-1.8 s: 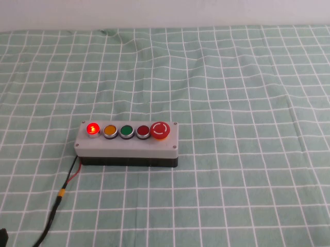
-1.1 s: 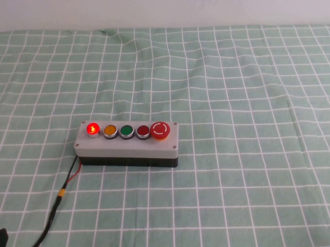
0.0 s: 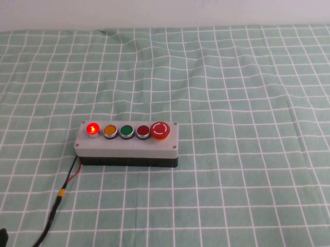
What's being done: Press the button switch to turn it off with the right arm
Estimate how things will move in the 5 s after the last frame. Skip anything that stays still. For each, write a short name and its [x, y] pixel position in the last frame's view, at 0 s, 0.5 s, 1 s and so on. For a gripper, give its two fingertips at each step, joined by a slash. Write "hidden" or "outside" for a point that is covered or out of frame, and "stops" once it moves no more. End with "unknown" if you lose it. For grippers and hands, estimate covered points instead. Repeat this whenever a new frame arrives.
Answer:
robot's right gripper: outside outside outside outside outside [282, 110]/[282, 110] [188, 82]/[189, 82] [140, 105]/[140, 105] [113, 101]/[114, 101] [91, 107]/[92, 107] [85, 124]/[85, 124]

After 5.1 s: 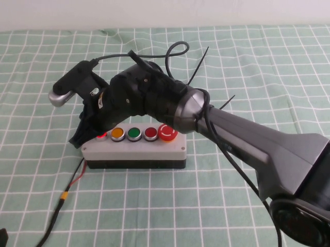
robot's right gripper: [87, 126]/[87, 126] [79, 98]/[79, 98] [93, 130]/[93, 130] [106, 60]/[106, 60] [111, 25]/[111, 25] [122, 8]/[122, 8] [219, 93]/[219, 93] [292, 164]/[292, 164] [293, 165]/[293, 165] outside outside

